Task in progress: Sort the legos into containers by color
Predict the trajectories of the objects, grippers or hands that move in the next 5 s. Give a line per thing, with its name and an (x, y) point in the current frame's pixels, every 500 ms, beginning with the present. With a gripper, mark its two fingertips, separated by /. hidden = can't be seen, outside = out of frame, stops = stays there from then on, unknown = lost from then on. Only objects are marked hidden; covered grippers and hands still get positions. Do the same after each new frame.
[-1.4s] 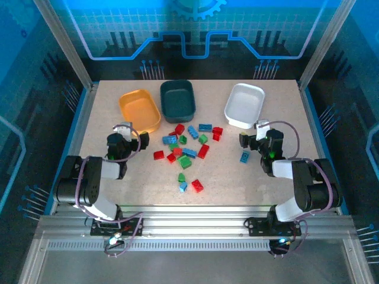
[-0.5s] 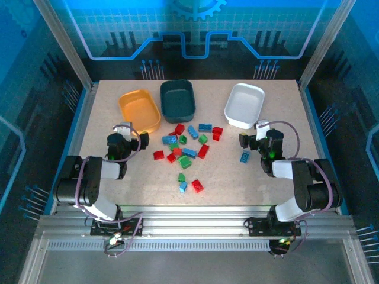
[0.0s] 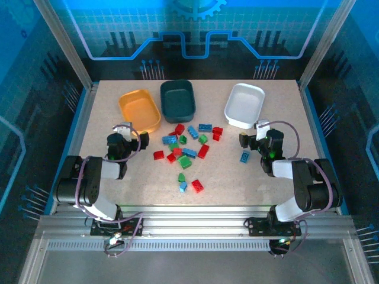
orange container: (140, 112) (140, 112) (140, 112) (141, 111) (147, 106) (152, 104) (157, 104) stops
dark teal container: (178, 101) (178, 101) (178, 101) (178, 101) (182, 101) (185, 101) (190, 101) (194, 101) stops
white container: (244, 106) (244, 106) (244, 106) (242, 105) (232, 103) (227, 103) stops
robot's left gripper: (125, 132)/(144, 133) (104, 103)/(124, 94) (114, 114)/(124, 106) (123, 128)/(129, 123) (128, 119)/(129, 119) (140, 112)/(141, 112) (146, 112)/(147, 111) (142, 116)/(152, 115) (137, 110)/(154, 105) (148, 122)/(161, 108) (156, 130)/(167, 115)
robot's right gripper: (243, 133)/(263, 129) (248, 95)/(270, 96) (251, 107)/(264, 113) (252, 116)/(259, 119) (250, 115)/(252, 116) (238, 110)/(240, 111) (240, 117)/(242, 118) (241, 109)/(244, 110) (238, 109)/(247, 112) (245, 127)/(261, 133) (241, 150)/(255, 153)

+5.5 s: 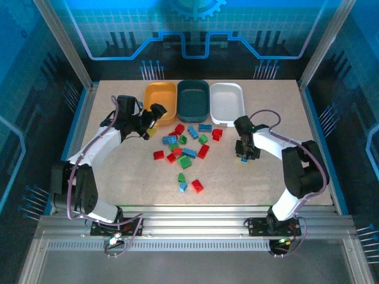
blue lego brick: (245, 156) hidden (225, 111) (225, 111) (225, 111) (225, 111) hidden hidden (225, 111) stops
red lego brick: (197, 186) (197, 186) (197, 186) (197, 186) hidden hidden hidden hidden (199, 110) stops
robot's left gripper: (156, 129)/(166, 114) (161, 118)/(169, 104) (160, 116)/(167, 102) (159, 119)/(167, 104) (157, 122)/(164, 107) (157, 122)/(164, 107) (157, 123)/(164, 107) stops
robot's right gripper: (242, 155)/(248, 156) (229, 108)/(234, 108) (222, 99)/(234, 99) (197, 158)/(211, 150) (194, 188)/(204, 179) (200, 169)/(206, 166) (196, 101)/(202, 100) (195, 107)/(207, 104) (181, 159)/(194, 152) (182, 168)/(193, 162) (185, 162)/(192, 158)

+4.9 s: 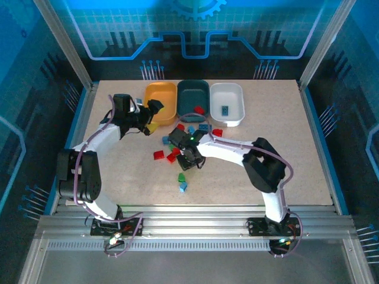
robot's left gripper: (157, 125)/(164, 109) (138, 121)/(143, 104) (140, 120)/(144, 102) (141, 124)/(148, 107) (147, 146)/(159, 135) (172, 175)/(189, 177) (177, 183)/(191, 187) (180, 185)/(188, 188) (187, 186)/(191, 188) (223, 119)/(227, 120) (227, 110)/(231, 110)
robot's right gripper: (186, 165)/(193, 161) (168, 124)/(175, 120) (160, 111)/(168, 107) (165, 109)/(178, 103) (200, 139)/(214, 134) (221, 141)/(235, 140) (236, 141)/(250, 142) (240, 141)/(254, 143) (241, 142)/(255, 143) (244, 145)/(259, 148) (250, 144)/(264, 148)

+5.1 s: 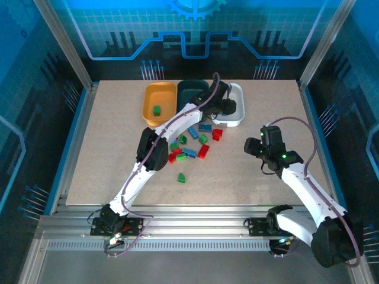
small green lego brick: (181, 178) (181, 178) (181, 178) hidden hidden hidden hidden hidden hidden (170, 104) (170, 104)
robot's left gripper: (226, 107)/(232, 108) (205, 113)/(224, 113) (170, 147)/(186, 145) (171, 172)/(189, 172) (174, 181)/(187, 182) (177, 179)/(183, 180) (182, 146)/(188, 147) (168, 108)/(174, 108) (156, 109)/(175, 105) (166, 152)/(182, 151) (202, 144)/(216, 147)
robot's right gripper: (250, 144)/(264, 148) (250, 143)/(264, 147) (228, 134)/(242, 134) (236, 144)/(251, 146) (235, 144)/(249, 145) (235, 142)/(248, 144) (234, 140)/(248, 142) (232, 142)/(246, 143) (236, 141)/(251, 143) stops

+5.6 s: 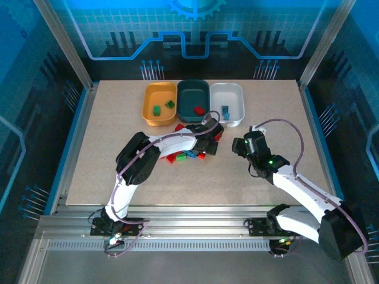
long red lego brick: (203, 151) (207, 154) (203, 108) (197, 112) (194, 114) (194, 114) (194, 114) (194, 114) hidden hidden (194, 114)
robot's left gripper: (200, 146)/(211, 149) (206, 151)/(211, 152) (202, 104)/(207, 104) (192, 103)/(203, 102) (188, 117)/(205, 118) (196, 141)/(209, 144) (196, 140)/(210, 143) (199, 138)/(209, 141) (202, 137)/(208, 139) (198, 140)/(204, 142) (165, 95)/(171, 93)

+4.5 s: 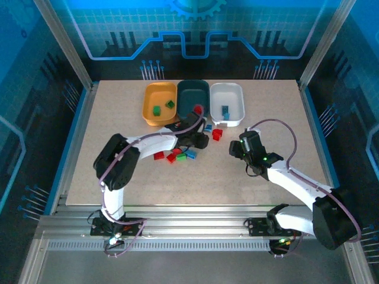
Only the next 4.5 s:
long blue lego brick: (189, 154) (189, 154) (189, 154) (189, 153) (189, 153) (189, 152) (195, 151) hidden (233, 115) (233, 115)
robot's left gripper: (198, 139)/(204, 141) (165, 95)/(171, 93) (157, 101)/(175, 95) (145, 110)/(156, 94) (150, 119)/(155, 101) (146, 116)/(150, 98) (148, 116)/(152, 98) (172, 128)/(179, 112) (174, 126)/(183, 111) (185, 136)/(202, 131)
robot's right gripper: (235, 145)/(249, 148) (235, 145)/(249, 148) (230, 146)/(245, 147) (195, 152)/(206, 146) (193, 162)/(202, 156) (191, 156)/(195, 153) (202, 139)/(206, 137) (230, 107)/(237, 106) (232, 108)/(245, 108) (231, 147)/(245, 148)

